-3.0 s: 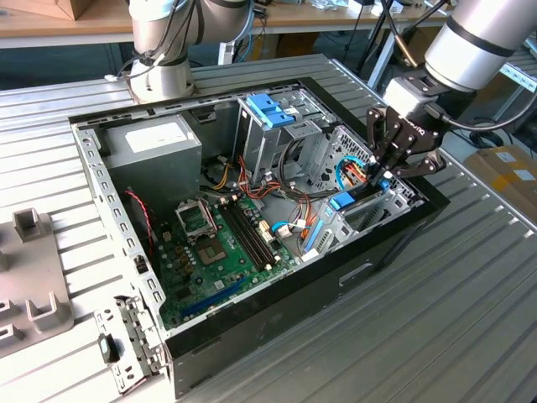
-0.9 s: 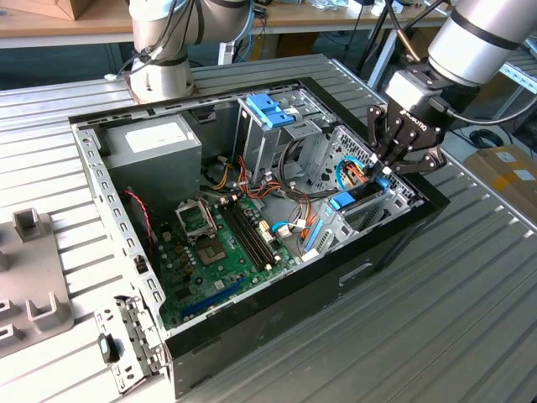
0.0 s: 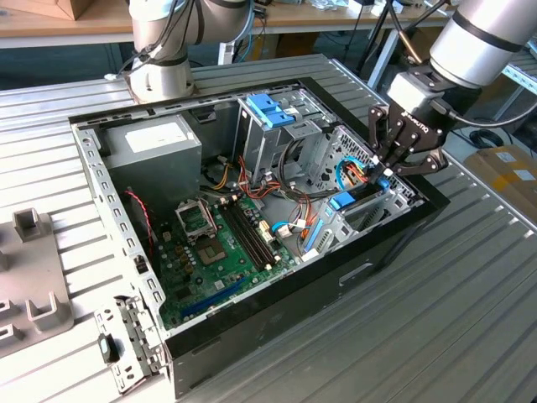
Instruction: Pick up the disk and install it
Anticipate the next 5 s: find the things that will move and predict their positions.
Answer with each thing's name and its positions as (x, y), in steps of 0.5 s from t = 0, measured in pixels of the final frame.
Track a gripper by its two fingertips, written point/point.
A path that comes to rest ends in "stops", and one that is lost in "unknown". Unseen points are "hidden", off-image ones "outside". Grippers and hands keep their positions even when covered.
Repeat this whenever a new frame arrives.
black Robotiq gripper: (364, 179)/(369, 184) (365, 178)/(370, 183) (366, 177)/(371, 182) (369, 175)/(374, 180) (371, 174)/(376, 179) (373, 173)/(378, 178) (373, 173)/(378, 178) (372, 170)/(382, 181) (371, 167)/(387, 184) stops

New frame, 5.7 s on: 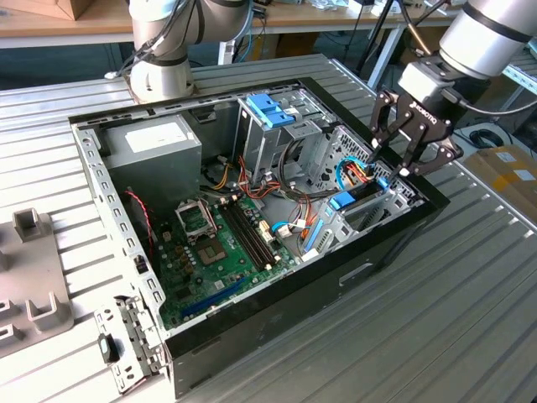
black Robotiq gripper: (367, 164)/(386, 185) (360, 158)/(378, 178) (357, 158)/(375, 179) (356, 157)/(375, 178) (357, 155)/(375, 176) (355, 156)/(373, 177) (353, 156)/(372, 177) (353, 157)/(371, 178) stops

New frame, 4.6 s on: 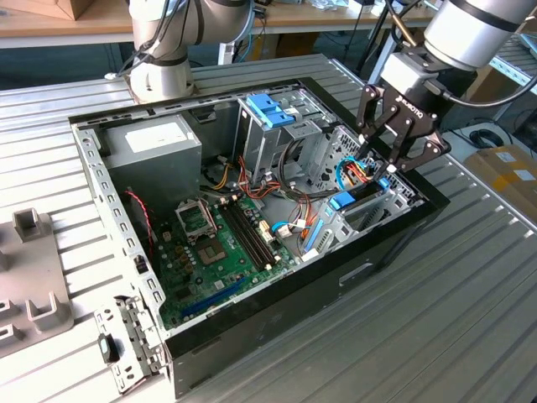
black Robotiq gripper: (353, 160)/(372, 181) (355, 161)/(370, 178) (357, 163)/(368, 176) (360, 166)/(366, 173) (360, 166)/(366, 173) (360, 166)/(366, 173) (361, 170)/(367, 177) (361, 173)/(367, 180) (360, 177)/(366, 184) stops

